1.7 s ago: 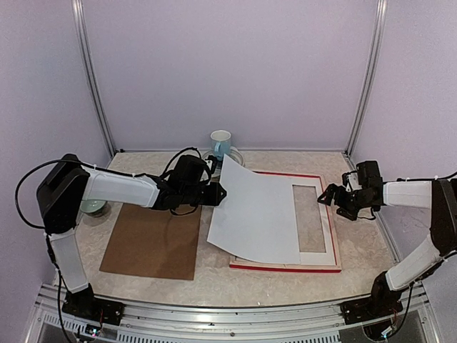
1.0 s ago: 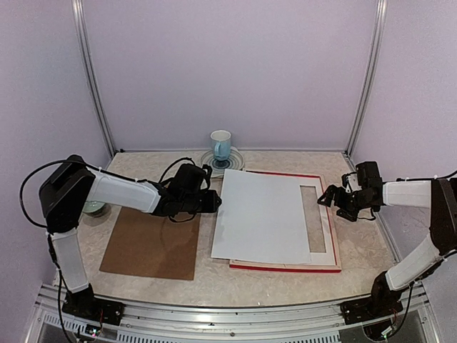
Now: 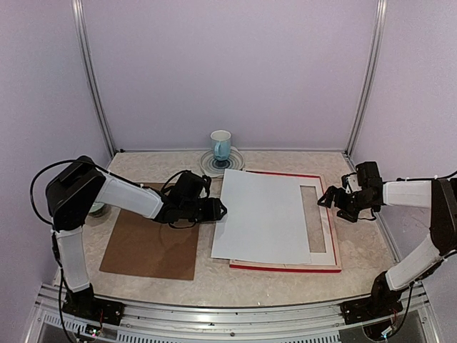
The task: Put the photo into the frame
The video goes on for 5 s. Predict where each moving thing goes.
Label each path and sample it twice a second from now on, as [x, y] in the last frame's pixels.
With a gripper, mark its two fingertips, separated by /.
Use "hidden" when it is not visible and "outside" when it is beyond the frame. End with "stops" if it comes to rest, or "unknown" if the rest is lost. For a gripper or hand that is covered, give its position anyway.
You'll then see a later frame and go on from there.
white photo sheet: [262, 217] [267, 217] [271, 216] [274, 216] [279, 216] stops
robot's left gripper: [213, 213]/[226, 211] [222, 211]/[235, 209] [226, 212]/[239, 211] [232, 209]/[244, 208] [238, 208]/[250, 207] [239, 209]/[251, 208] [236, 213]/[247, 211] [239, 204]/[247, 201] [232, 210]/[242, 208] [232, 214]/[243, 211] [233, 217]/[244, 215]

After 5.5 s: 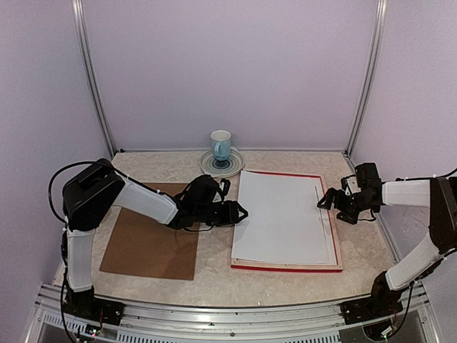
white photo sheet: [279, 217] [280, 216] [281, 216] [282, 215] [283, 214] [285, 212] [285, 209] [286, 216] stops
robot's left gripper: [236, 217]/[247, 215] [238, 213]/[248, 211] [241, 212]/[250, 208] [245, 208]/[249, 205] [247, 207]/[248, 207] [251, 201]/[252, 200] [243, 211]/[243, 210] [248, 215]/[248, 214] [251, 218]/[252, 215] [254, 217]/[257, 213] [251, 217]/[256, 213]

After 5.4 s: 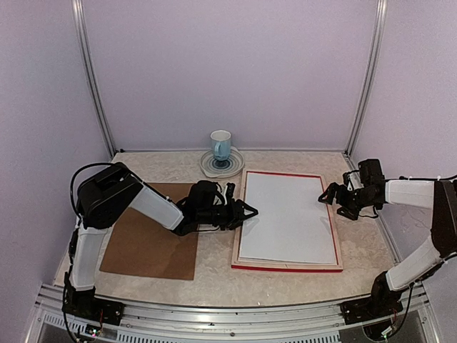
robot's left gripper: [250, 219]/[257, 213] [249, 215]/[257, 208] [248, 215]/[258, 208] [247, 212]/[257, 205] [240, 209]/[252, 202] [233, 209]/[248, 204] [233, 216]/[245, 212] [230, 220]/[241, 216] [233, 228]/[243, 224] [229, 229]/[242, 225] [219, 209]/[239, 201]
robot's right gripper: [320, 199]/[337, 211] [320, 199]/[338, 211] [320, 199]/[338, 211] [320, 199]/[338, 212] [319, 203]/[337, 215] [317, 200]/[334, 212] [310, 197]/[328, 208] [306, 197]/[324, 208] [307, 199]/[326, 210] [308, 201]/[327, 212] [316, 184]/[337, 194]

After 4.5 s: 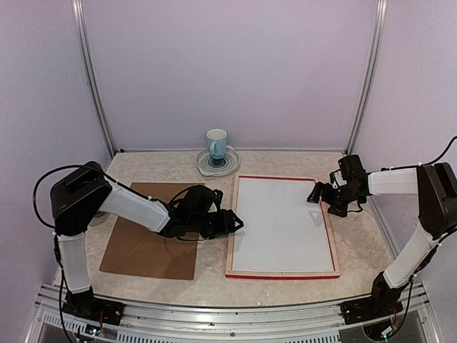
robot's left gripper: [229, 229]/[242, 225] [217, 208]/[238, 200] [171, 197]/[193, 187] [126, 206]/[148, 192] [113, 225]/[135, 212] [112, 232]/[133, 217] [112, 232]/[133, 218] [112, 232]/[133, 217] [113, 231]/[133, 217] [112, 232]/[132, 217] [102, 228]/[124, 214]
robot's right gripper: [308, 200]/[328, 210] [316, 183]/[337, 194] [269, 172]/[295, 179] [188, 195]/[215, 196] [181, 216]/[206, 220] [179, 221]/[204, 227] [176, 219]/[201, 228] [176, 220]/[201, 231] [174, 219]/[197, 232] [178, 218]/[198, 234] [179, 218]/[200, 233]

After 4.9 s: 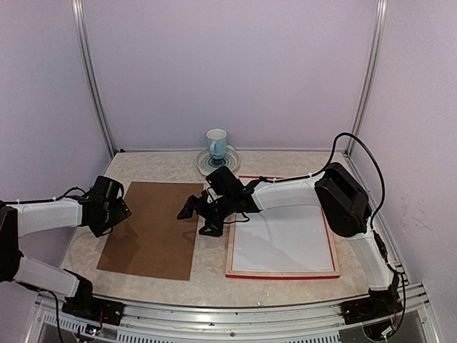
brown backing board: [155, 229] [155, 229] [156, 229] [158, 228] [160, 225] [161, 217] [160, 210] [157, 205] [155, 201] [155, 199] [159, 198]
robot's left gripper: [102, 225]/[123, 211] [107, 234]/[128, 221] [110, 234]/[130, 220] [112, 232]/[132, 218] [114, 232]/[133, 218] [119, 232]/[138, 217] [128, 227]/[145, 211] [130, 221]/[148, 204] [118, 228]/[137, 212] [123, 230]/[140, 213] [135, 229]/[150, 211]
robot's right gripper: [179, 218]/[200, 233] [178, 218]/[200, 232] [177, 216]/[200, 230] [180, 216]/[201, 231] [182, 210]/[201, 225] [178, 188]/[192, 205] [175, 179]/[188, 194] [169, 169]/[180, 184] [164, 164]/[175, 180] stops

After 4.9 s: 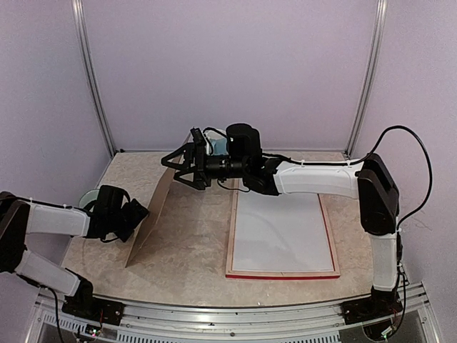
brown backing board: [157, 199] [168, 196] [172, 195] [172, 194] [166, 195] [157, 197] [154, 198] [153, 199] stops
robot's left gripper: [133, 229]/[147, 211] [147, 232]/[161, 214] [157, 231]/[170, 213] [152, 216]/[163, 197] [145, 201]/[153, 179] [135, 184]/[139, 162] [132, 179]/[135, 157] [127, 177]/[131, 155] [127, 177]/[131, 155] stops
robot's right gripper: [162, 162]/[174, 178] [162, 162]/[175, 176] [161, 159]/[174, 172] [160, 159]/[172, 172] [149, 159]/[161, 172] [145, 174]/[158, 186] [145, 182]/[158, 194] [161, 204]/[175, 215] [163, 212]/[178, 224] [163, 217]/[179, 228] [163, 218]/[179, 230]

